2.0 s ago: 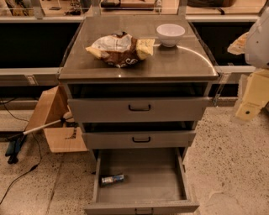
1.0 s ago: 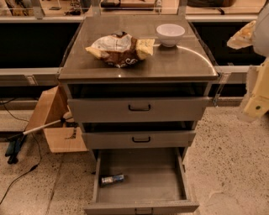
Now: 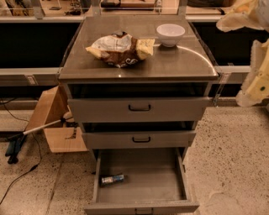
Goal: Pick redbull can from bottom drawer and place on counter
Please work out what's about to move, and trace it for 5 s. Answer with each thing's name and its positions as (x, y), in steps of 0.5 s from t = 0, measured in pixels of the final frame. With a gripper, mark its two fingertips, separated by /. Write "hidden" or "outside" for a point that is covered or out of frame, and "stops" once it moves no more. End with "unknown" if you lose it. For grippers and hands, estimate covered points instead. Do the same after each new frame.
robot gripper: (241, 102)/(219, 26) (240, 102)/(218, 27) (235, 107)/(216, 36) (227, 115)/(215, 47) (213, 127)/(215, 58) (208, 132)/(216, 62) (201, 133)/(214, 63) (189, 137)/(209, 76) (180, 138)/(205, 86) (181, 136)/(207, 85) (178, 140)/(203, 93)

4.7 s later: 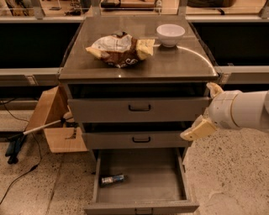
robot gripper: (182, 136)/(208, 85) (177, 142)/(201, 97) (172, 148)/(195, 109) (169, 155)/(192, 120) (168, 161)/(190, 127) (166, 165)/(186, 132) (164, 170)/(178, 134) (162, 174)/(171, 137) (160, 179)/(166, 143) (156, 182)/(165, 148) (152, 184)/(164, 153)

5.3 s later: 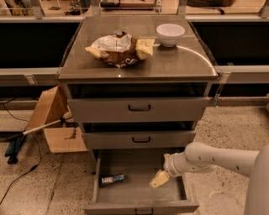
robot gripper: (150, 185)/(165, 155) (150, 183)/(166, 153) (149, 184)/(166, 154) (146, 180)/(165, 152) (144, 176)/(163, 148) (142, 178)/(160, 151) (139, 181)/(156, 155) (134, 183)/(150, 156) (129, 183)/(144, 156) (124, 184)/(139, 156) (123, 184)/(137, 157)

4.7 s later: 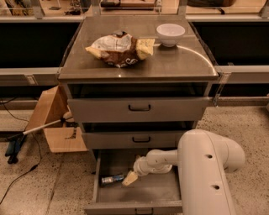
robot gripper: (123, 184)/(137, 157) (123, 184)/(137, 157) (121, 186)/(136, 159) (119, 188)/(133, 162) (116, 191)/(130, 165) (114, 189)/(127, 163) (114, 185)/(123, 166) (115, 180)/(120, 169) (116, 179)/(119, 170) stops

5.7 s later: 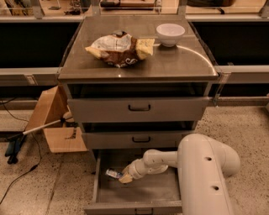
blue and silver Red Bull can: (117, 175) (117, 175) (118, 178) (119, 183) (119, 180) (119, 174) (118, 166) (119, 158) (124, 153) (130, 149) (140, 142)
robot gripper: (120, 181)/(123, 171) (120, 181)/(124, 172) (121, 184)/(124, 174) (121, 190)/(125, 179) (121, 188)/(126, 177) (121, 182)/(126, 170) (120, 176)/(125, 163) (121, 168)/(126, 154) (125, 164)/(131, 149) (132, 160)/(138, 146) (141, 154)/(148, 139)

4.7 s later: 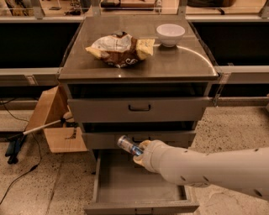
blue and silver Red Bull can: (132, 148) (141, 139) (146, 131) (146, 129) (146, 119) (146, 102) (143, 99) (149, 90) (159, 75) (170, 68) (175, 60)
robot gripper: (134, 159)/(140, 145) (143, 151)/(149, 136) (147, 143)/(153, 129) (147, 141)/(153, 126) (148, 131)/(153, 115) (149, 114)/(153, 98) (148, 110)/(151, 94) (154, 101)/(157, 85) (164, 86)/(167, 71) (175, 78)/(178, 63) (180, 70)/(183, 55)

